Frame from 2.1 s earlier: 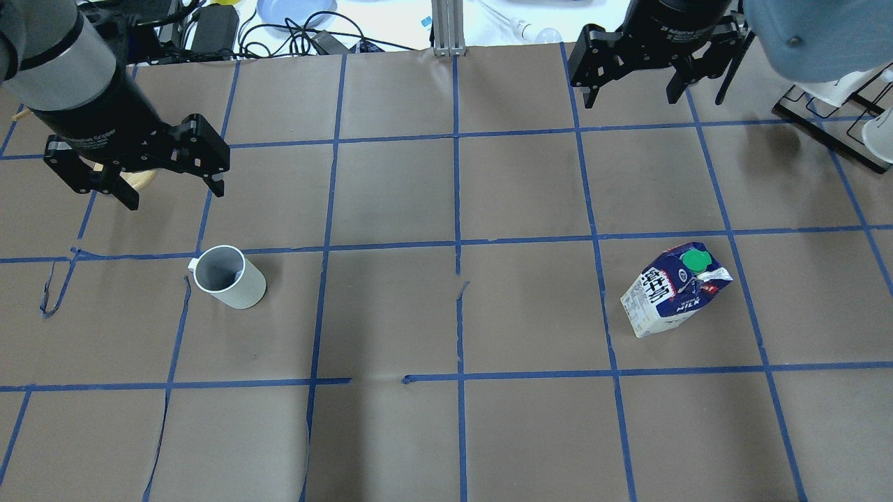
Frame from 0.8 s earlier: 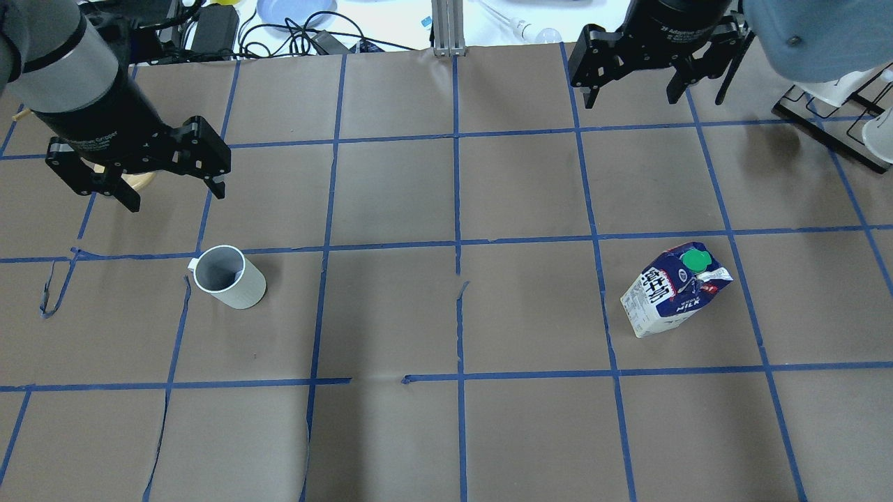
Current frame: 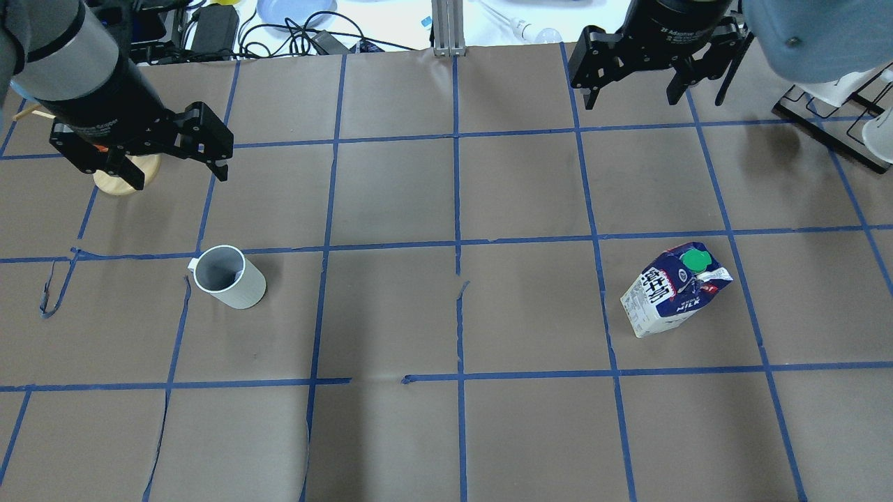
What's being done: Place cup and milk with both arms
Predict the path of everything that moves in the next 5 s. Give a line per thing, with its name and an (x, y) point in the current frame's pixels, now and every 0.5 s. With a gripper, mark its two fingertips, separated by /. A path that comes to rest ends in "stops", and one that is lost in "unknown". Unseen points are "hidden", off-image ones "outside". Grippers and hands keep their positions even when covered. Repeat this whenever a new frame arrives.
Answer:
white mug: (229, 276) (229, 276) (229, 276) (229, 276) (229, 276) (229, 276) (229, 276) (228, 275) (240, 244) (290, 196) (370, 192)
robot's left gripper: (145, 184)/(222, 175) (151, 176)/(227, 169) (167, 180)/(240, 169) (133, 216)/(198, 196) (146, 257)/(203, 234) (158, 280)/(211, 257) (173, 290)/(222, 268) (197, 291)/(217, 282) (206, 265)/(208, 264) (267, 205)/(269, 203) (351, 205)/(354, 203)
robot's right gripper: (590, 102)/(667, 98) (591, 102)/(667, 98) (590, 103)/(667, 100) (590, 105)/(666, 101) (590, 105)/(666, 101) (590, 107)/(666, 103) (594, 122)/(670, 118) (590, 129)/(665, 125) (596, 169)/(665, 159) (646, 200)/(709, 180) (673, 250)/(729, 230)

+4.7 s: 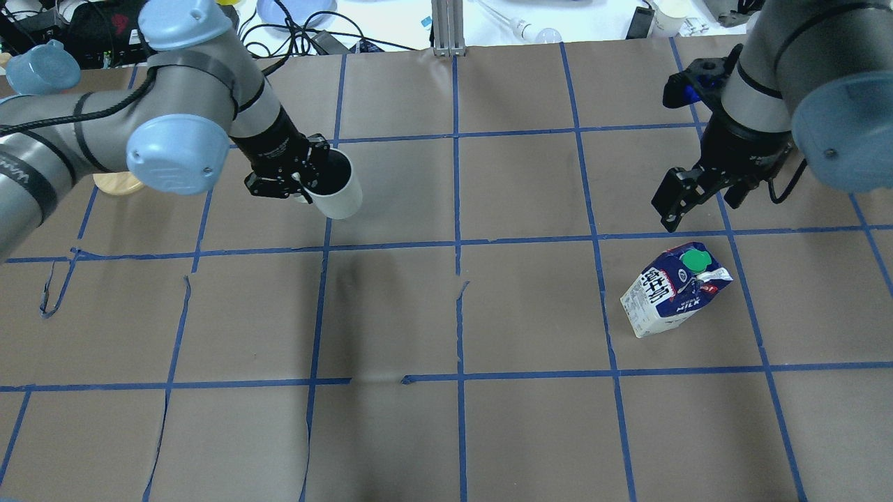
white mug: (332, 184) (401, 199) (444, 211) (447, 214) stops
blue and white milk carton with green cap: (674, 289) (674, 289) (673, 287) (655, 259) (636, 231) (586, 203) (529, 191) (509, 197) stops
robot's left gripper: (310, 199)/(312, 198) (385, 215)/(388, 213) (427, 226)/(429, 225) (437, 234)/(445, 227) (394, 203)/(436, 175) (304, 154)/(360, 132) (234, 144)/(298, 125) (206, 157)/(274, 141) (189, 170)/(260, 162) (181, 163)/(252, 155) (176, 180)/(249, 172)
robot's right gripper: (668, 224)/(727, 203) (663, 271)/(717, 252) (659, 276)/(706, 260) (673, 264)/(693, 257) (655, 226)/(676, 223) (578, 170)/(599, 169) (514, 169)/(534, 170) (501, 176)/(521, 176) (489, 176)/(535, 176) (501, 150)/(561, 149) (547, 143)/(620, 139)

